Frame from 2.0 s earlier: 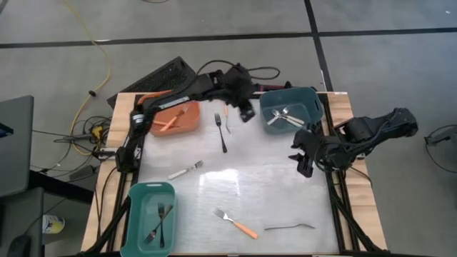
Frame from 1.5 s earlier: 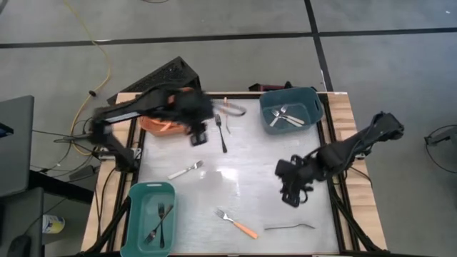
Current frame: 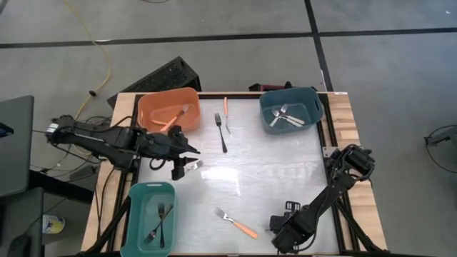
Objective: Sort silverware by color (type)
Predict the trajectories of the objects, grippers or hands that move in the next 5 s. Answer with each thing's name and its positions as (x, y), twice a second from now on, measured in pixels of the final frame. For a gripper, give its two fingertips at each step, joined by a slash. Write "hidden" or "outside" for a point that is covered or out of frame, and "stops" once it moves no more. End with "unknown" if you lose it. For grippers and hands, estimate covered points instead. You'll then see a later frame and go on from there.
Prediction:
dark metal fork: (290, 227) (290, 223) (286, 215) (240, 177) (222, 160) (217, 154) (217, 154) (217, 155) (214, 157) (201, 167) (179, 187)
robot's left gripper: (197, 151)/(198, 159) (201, 153)/(202, 161) (193, 153)/(194, 161) (205, 153)/(204, 160) (206, 144)/(207, 151) (212, 139)/(213, 144) (212, 139)/(213, 139) (213, 140)/(213, 140) (213, 142)/(213, 142) (203, 147)/(203, 147) (189, 165)/(189, 165)
robot's right gripper: (286, 231)/(286, 221) (286, 224)/(286, 224) (284, 218)/(284, 218) (241, 183)/(241, 183) (219, 160)/(220, 160) (214, 153)/(214, 152) (214, 153)/(214, 153) (214, 155)/(214, 154) (214, 156)/(214, 154) (224, 159)/(223, 152) (227, 153)/(226, 144)

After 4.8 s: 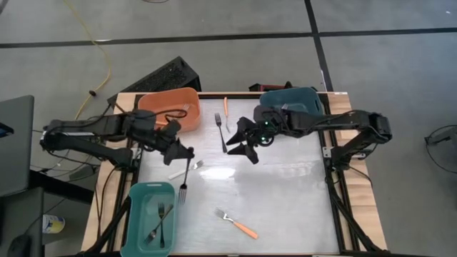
dark metal fork: (186, 176) (167, 204) (153, 223) (151, 227) (152, 224) (153, 221) (154, 220) (156, 219) stops
robot's left gripper: (194, 156)/(194, 156) (174, 190)/(174, 190) (163, 206)/(163, 206) (161, 208)/(161, 208) (161, 206)/(162, 206) (157, 207)/(160, 210) (155, 201)/(157, 204) (156, 192)/(157, 194) (183, 152)/(184, 157) (204, 146)/(207, 150) (215, 141)/(219, 144)
robot's right gripper: (227, 153)/(226, 145) (227, 152)/(226, 143) (227, 152)/(226, 143) (227, 152)/(226, 143) (227, 152)/(227, 143) (227, 152)/(227, 144) (227, 152)/(227, 143) (227, 151)/(227, 143) (226, 154)/(226, 146) (237, 167)/(238, 160) (258, 161)/(258, 152)

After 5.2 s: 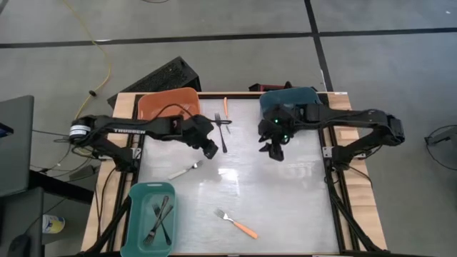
orange-handled fork: (227, 115) (227, 115) (227, 115) (227, 115) (227, 115) (227, 115) (227, 115) (227, 115) (227, 115) (225, 109) (221, 100)
robot's left gripper: (213, 143)/(217, 147) (189, 154)/(191, 160) (186, 167)/(187, 173) (188, 171)/(190, 177) (187, 172)/(189, 177) (190, 171)/(191, 174) (188, 164)/(189, 169) (178, 149)/(181, 157) (172, 144)/(176, 152) (172, 143)/(176, 151) (178, 136)/(182, 144)
robot's right gripper: (259, 153)/(259, 144) (248, 154)/(250, 146) (243, 158)/(244, 150) (243, 156)/(244, 148) (242, 156)/(244, 148) (242, 156)/(243, 148) (228, 134)/(235, 130) (220, 128)/(227, 125) (223, 128)/(229, 125) (227, 131)/(228, 130) (231, 121)/(231, 121)

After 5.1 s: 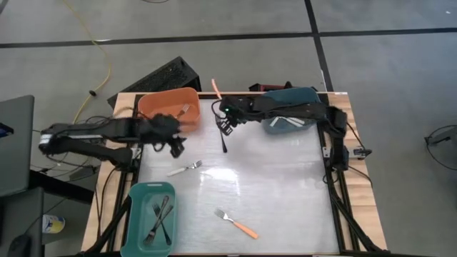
orange-handled fork: (220, 99) (197, 109) (196, 111) (196, 111) (184, 106) (172, 107) (170, 114) stops
robot's left gripper: (182, 132)/(186, 138) (195, 121)/(198, 126) (202, 108)/(205, 112) (205, 110)/(205, 110) (199, 106)/(199, 106) (172, 108)/(172, 108) (170, 116)/(172, 119) (169, 113)/(173, 119) (183, 130)/(185, 137) (183, 137)/(184, 144) (182, 136)/(184, 144)
robot's right gripper: (229, 118)/(229, 118) (214, 126)/(214, 126) (213, 132)/(213, 131) (210, 130)/(211, 129) (215, 135)/(217, 130) (225, 140)/(228, 130) (227, 147)/(230, 137) (233, 157)/(236, 147) (217, 146)/(224, 140) (219, 133)/(227, 130) (216, 135)/(223, 132)

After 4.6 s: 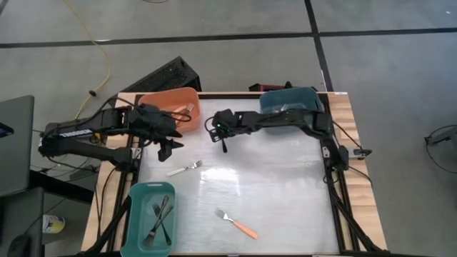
dark metal fork: (221, 133) (225, 129) (229, 124) (233, 120) (231, 123) (227, 131) (224, 131) (217, 139) (177, 184) (152, 212) (152, 220)
robot's left gripper: (182, 137)/(184, 145) (182, 136)/(184, 144) (182, 136)/(185, 143) (189, 127)/(193, 134) (209, 122)/(211, 124) (211, 119)/(214, 120) (212, 118)/(212, 118) (209, 120)/(209, 120) (182, 164)/(182, 164) (160, 196)/(160, 196) (164, 202)/(164, 202)
robot's right gripper: (219, 132)/(227, 130) (216, 137)/(223, 134) (225, 139)/(226, 138) (234, 122)/(235, 122) (235, 124)/(235, 123) (227, 133)/(227, 133) (227, 132)/(227, 132) (231, 140)/(234, 135) (243, 135)/(247, 125) (237, 138)/(240, 129) (234, 142)/(237, 133)

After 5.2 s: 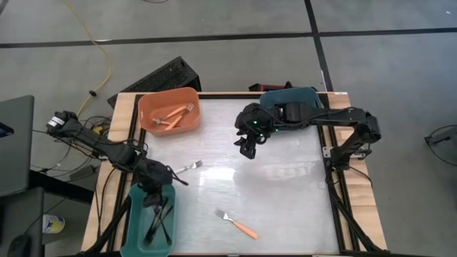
white-handled fork: (184, 168) (184, 168) (184, 168) (184, 168) (184, 168) (184, 168) (184, 168) (190, 161) (201, 143) (220, 127) (239, 116)
robot's left gripper: (163, 203)/(163, 204) (162, 199)/(162, 204) (171, 182)/(170, 188) (191, 160)/(193, 167) (191, 159)/(192, 166) (186, 166)/(188, 172) (186, 166)/(187, 171) (189, 166)/(189, 167) (204, 142)/(204, 143) (226, 121)/(226, 122) (240, 113)/(240, 114)
robot's right gripper: (234, 143)/(237, 134) (234, 143)/(237, 134) (234, 144)/(237, 135) (236, 151)/(239, 142) (239, 155)/(242, 146) (240, 153)/(242, 144) (239, 151)/(242, 142) (245, 152)/(247, 142) (265, 142)/(267, 132) (259, 140)/(262, 133) (238, 146)/(239, 137)

